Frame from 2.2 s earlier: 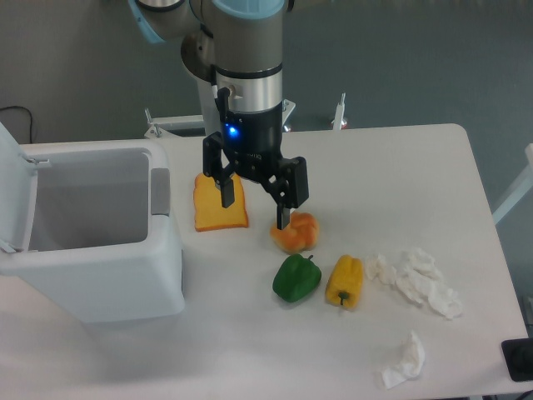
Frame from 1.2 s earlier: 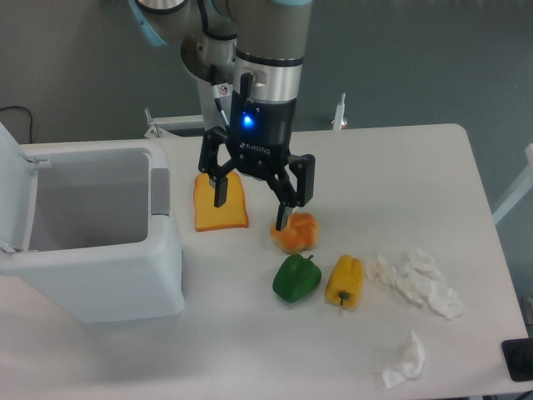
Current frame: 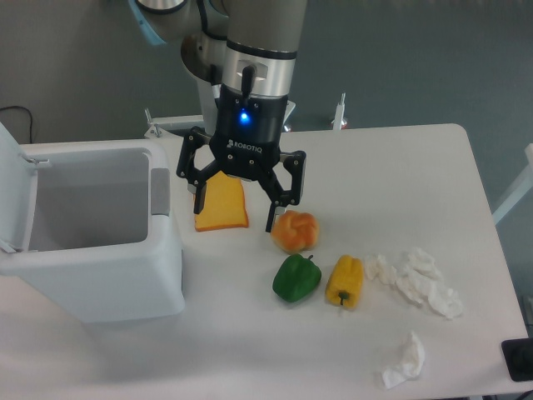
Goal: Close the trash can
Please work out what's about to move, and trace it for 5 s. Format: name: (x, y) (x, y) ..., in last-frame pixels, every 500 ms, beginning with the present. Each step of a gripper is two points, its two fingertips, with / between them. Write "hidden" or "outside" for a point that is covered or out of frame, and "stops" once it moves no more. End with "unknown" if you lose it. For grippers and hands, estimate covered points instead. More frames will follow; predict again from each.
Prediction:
gripper: (267, 228)/(201, 211) (229, 232)/(164, 205) (206, 221)/(138, 184) (163, 200)/(94, 153) (99, 152)/(23, 96) (12, 133)/outside outside outside outside outside outside

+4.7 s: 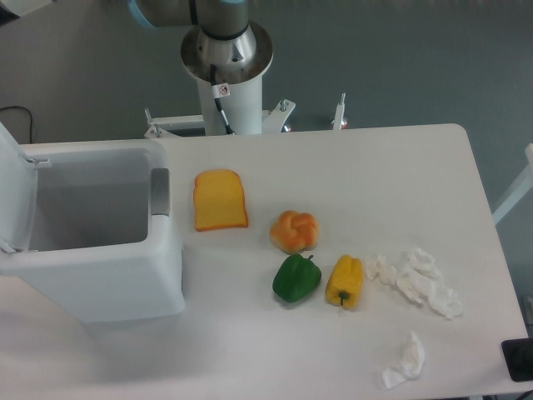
white trash can lid: (8, 185) (8, 185) (8, 185) (8, 185) (11, 176) (23, 174) (37, 177) (51, 183) (63, 190) (68, 195) (69, 195)
gripper: outside outside outside outside outside outside outside (24, 175)/outside (63, 186)/(5, 139) (78, 191)/(19, 146) (90, 195)/(32, 151)

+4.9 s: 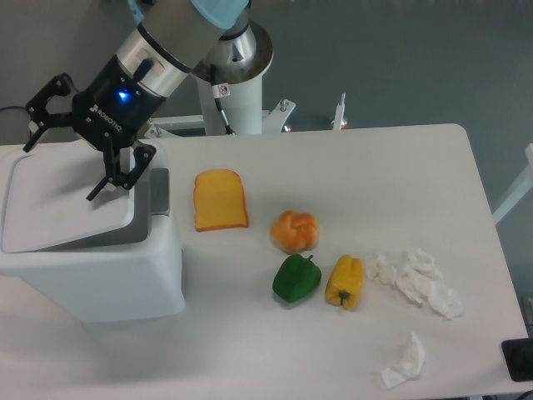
gripper: (89, 195)/(31, 151) (102, 197)/(43, 154) (105, 198)/(48, 155) (107, 200)/(51, 157) (109, 200)/(53, 158) (110, 199)/(54, 158) (113, 199)/(58, 159) (115, 194)/(60, 154) (116, 190)/(60, 151) (120, 191)/(65, 152) (121, 191)/(66, 153)

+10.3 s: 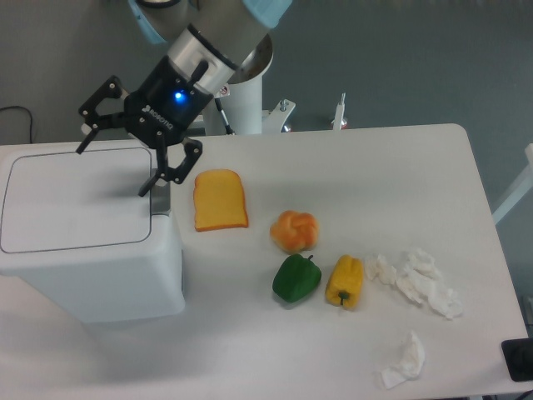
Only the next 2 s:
gripper: (138, 191)/(81, 151) (201, 186)/(140, 150) (305, 172)/(243, 139) (406, 150)/(340, 131) (423, 154)/(362, 143)

